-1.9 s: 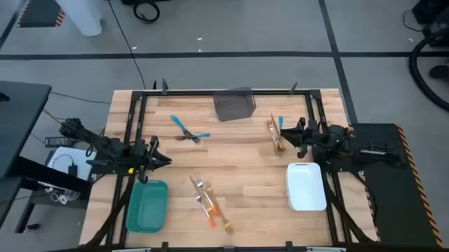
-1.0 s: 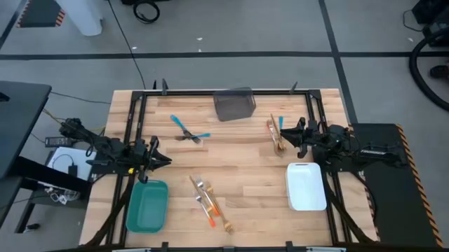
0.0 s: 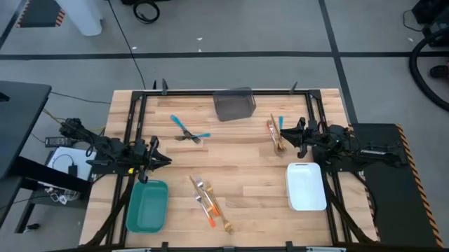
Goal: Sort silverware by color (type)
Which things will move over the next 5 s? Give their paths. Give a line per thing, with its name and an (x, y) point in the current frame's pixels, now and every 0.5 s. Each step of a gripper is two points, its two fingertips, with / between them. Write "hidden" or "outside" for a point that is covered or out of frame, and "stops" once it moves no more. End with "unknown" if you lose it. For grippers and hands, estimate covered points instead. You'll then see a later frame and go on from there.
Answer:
robot's left gripper: (172, 161)/(171, 163) (172, 161)/(171, 163) (171, 160)/(171, 162) (168, 145)/(168, 147) (167, 125)/(167, 127) (168, 117)/(169, 119) (170, 108)/(172, 110) (178, 111)/(179, 112) (185, 114)/(185, 115) stops
robot's right gripper: (280, 133)/(280, 130) (280, 133)/(280, 130) (280, 132)/(280, 129) (283, 127)/(283, 124) (278, 127)/(279, 125) (273, 128)/(274, 126) (267, 131)/(269, 129) (268, 133)/(270, 131) (272, 140)/(274, 138) stops

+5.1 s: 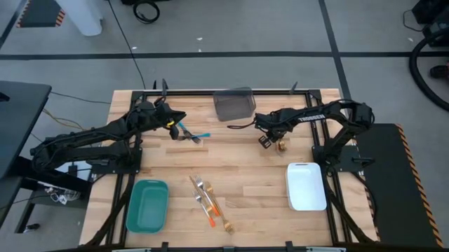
orange-handled fork: (273, 138) (276, 137) (277, 137) hidden hidden (263, 132) hidden hidden (230, 107) (227, 102) (228, 101)
robot's left gripper: (186, 113)/(186, 115) (186, 113)/(186, 115) (186, 113)/(186, 115) (186, 113)/(186, 115) (186, 113)/(186, 115) (186, 112)/(187, 114) (186, 111)/(187, 112) (186, 113)/(187, 114) (186, 119)/(187, 120) (189, 128)/(190, 129) (189, 128)/(190, 130)
robot's right gripper: (273, 137)/(276, 135) (275, 136)/(275, 136) (276, 137)/(276, 137) (273, 135)/(273, 135) (264, 136)/(265, 135) (257, 137)/(257, 136) (250, 132)/(250, 131) (239, 119)/(239, 119) (233, 107)/(233, 107) (229, 100)/(229, 99) (233, 100)/(233, 100)

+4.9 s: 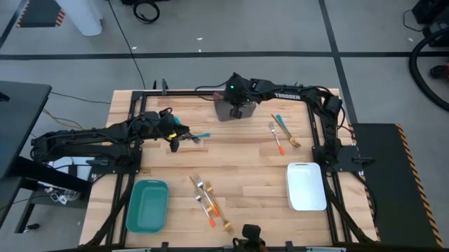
orange-handled fork: (227, 101) (229, 103) (232, 107) stops
robot's left gripper: (189, 128)/(190, 130) (189, 128)/(190, 129) (189, 128)/(190, 129) (188, 127)/(189, 128) (187, 125)/(189, 130) (187, 124)/(189, 129) (187, 118)/(189, 123) stops
robot's right gripper: (232, 101)/(232, 100) (232, 103)/(233, 103) (234, 105)/(234, 105) (235, 106)/(236, 101) (232, 109)/(234, 104) (231, 122)/(232, 117) (230, 131)/(231, 126) (237, 141)/(239, 136) (249, 144)/(251, 139) (260, 143)/(263, 139) (270, 139)/(273, 137)

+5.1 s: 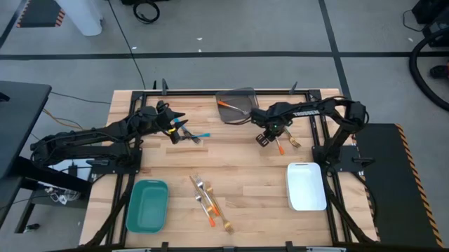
orange-handled fork: (276, 138) (276, 138) (276, 138) (275, 138) (271, 137) (265, 132) (256, 127) (246, 116) (240, 110) hidden hidden
robot's right gripper: (271, 139)/(274, 136) (273, 136)/(276, 133) (274, 137)/(277, 135) (274, 137)/(274, 137) (267, 134)/(267, 133) (260, 130)/(261, 130) (250, 124)/(251, 123) (237, 115)/(237, 115) (229, 104)/(230, 104) (228, 99)/(228, 98) (232, 95)/(233, 94)

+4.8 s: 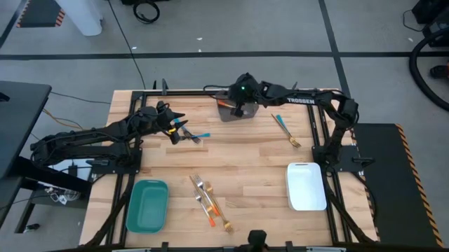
robot's left gripper: (185, 115)/(188, 121) (185, 115)/(188, 121) (185, 115)/(188, 121) (185, 115)/(188, 121) (185, 115)/(188, 121) (185, 115)/(188, 121) (182, 120)/(184, 125) (179, 123)/(182, 128) (179, 124)/(181, 129) (181, 126)/(181, 132) (184, 126)/(183, 131)
robot's right gripper: (231, 96)/(231, 95) (235, 97)/(235, 96) (239, 101)/(239, 100) (241, 102)/(241, 102) (240, 104)/(241, 102) (242, 105)/(243, 103) (235, 112)/(237, 109) (225, 131)/(226, 128) (223, 151)/(223, 148) (219, 164)/(219, 161) (225, 161)/(225, 158)

